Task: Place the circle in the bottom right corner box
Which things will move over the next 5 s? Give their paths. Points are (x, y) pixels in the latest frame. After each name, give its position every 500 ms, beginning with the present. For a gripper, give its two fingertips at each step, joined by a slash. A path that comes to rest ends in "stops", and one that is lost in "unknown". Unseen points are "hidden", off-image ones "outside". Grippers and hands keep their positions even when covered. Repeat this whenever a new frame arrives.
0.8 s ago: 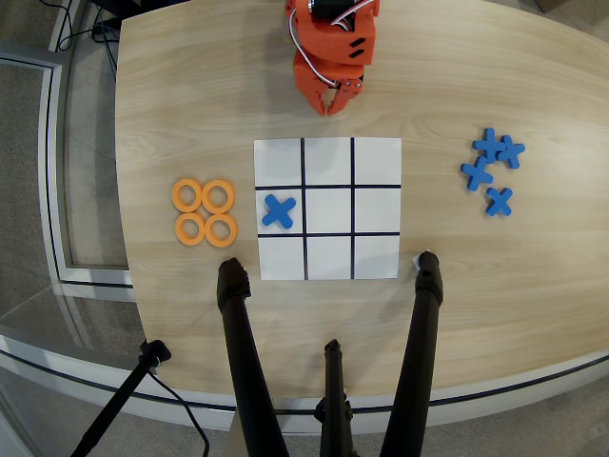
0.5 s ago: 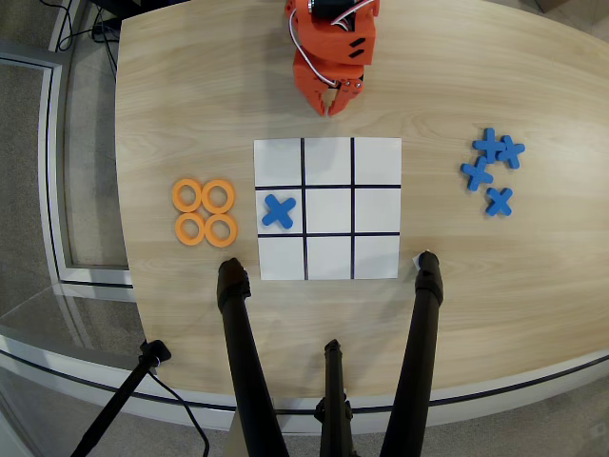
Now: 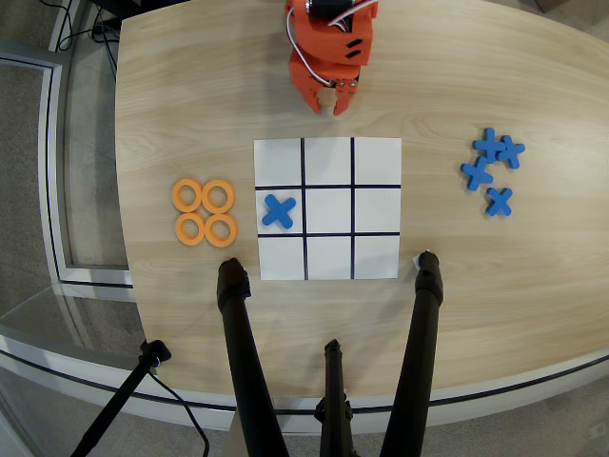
gripper: (321, 113)/(331, 115) (279, 134)/(306, 148) (233, 168)/(264, 191) (220, 185)/(248, 208) (217, 191)/(243, 213) (218, 193)/(242, 216) (223, 186)/(247, 209) (225, 159)/(249, 182) (221, 135)/(224, 138) (238, 129)/(241, 132) (352, 153)/(357, 154)

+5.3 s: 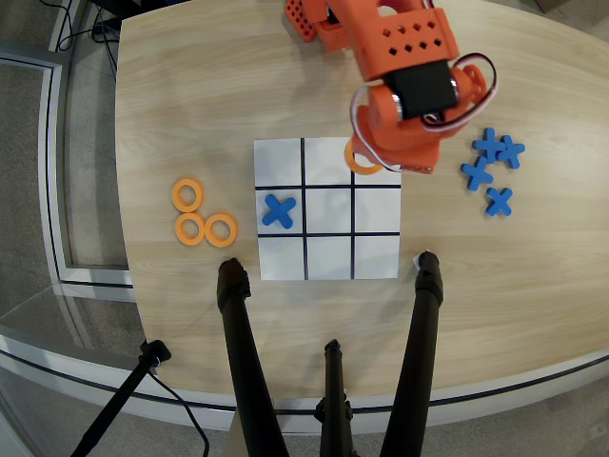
orange ring: (365, 154) hidden hidden hidden hidden hidden hidden (278, 161) stops
gripper: (378, 159)/(382, 160) (352, 174)/(356, 176) (306, 162)/(309, 164) (294, 164)/(298, 166) (291, 165)/(294, 167) (285, 176)/(298, 184) (275, 177)/(293, 186) (307, 115)/(324, 119) (287, 110)/(287, 110) (231, 29)/(231, 29) (237, 7)/(237, 7)

